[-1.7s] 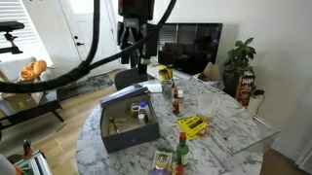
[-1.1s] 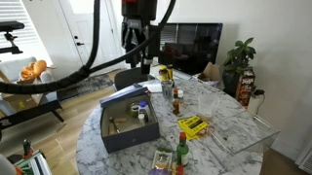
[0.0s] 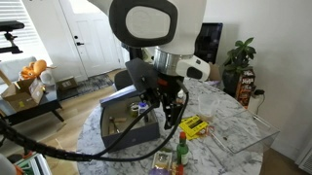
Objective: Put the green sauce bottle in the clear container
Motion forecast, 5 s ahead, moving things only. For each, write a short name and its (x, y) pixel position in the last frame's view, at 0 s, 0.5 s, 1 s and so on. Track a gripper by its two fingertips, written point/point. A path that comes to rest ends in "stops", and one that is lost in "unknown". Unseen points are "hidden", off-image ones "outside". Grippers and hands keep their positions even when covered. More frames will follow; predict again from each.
gripper: (168, 129)/(157, 109) (168, 125)/(158, 107) (168, 130)/(161, 114) (168, 128)/(161, 113) (183, 139)/(176, 122) (189, 147)/(184, 134) (186, 145)/(186, 143) (189, 142)/(187, 137) (186, 149)/(180, 134) (182, 153)/(175, 135) (181, 149)/(176, 136)

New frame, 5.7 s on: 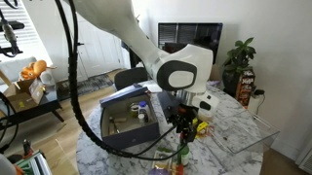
green sauce bottle with red cap: (183, 151) (188, 143) (193, 135) (198, 105) (202, 98) (223, 104) (234, 113) (236, 121) (230, 127) (225, 132) (223, 135)
gripper: (184, 146)/(179, 134) (184, 145)/(182, 139) (194, 126)/(190, 121) (203, 81)/(199, 77) (204, 84)/(199, 80) (229, 90)/(224, 87) (247, 100)/(242, 97) (239, 113)/(235, 109) (236, 124)/(232, 119) (232, 125)/(228, 121) (230, 130)/(223, 121)

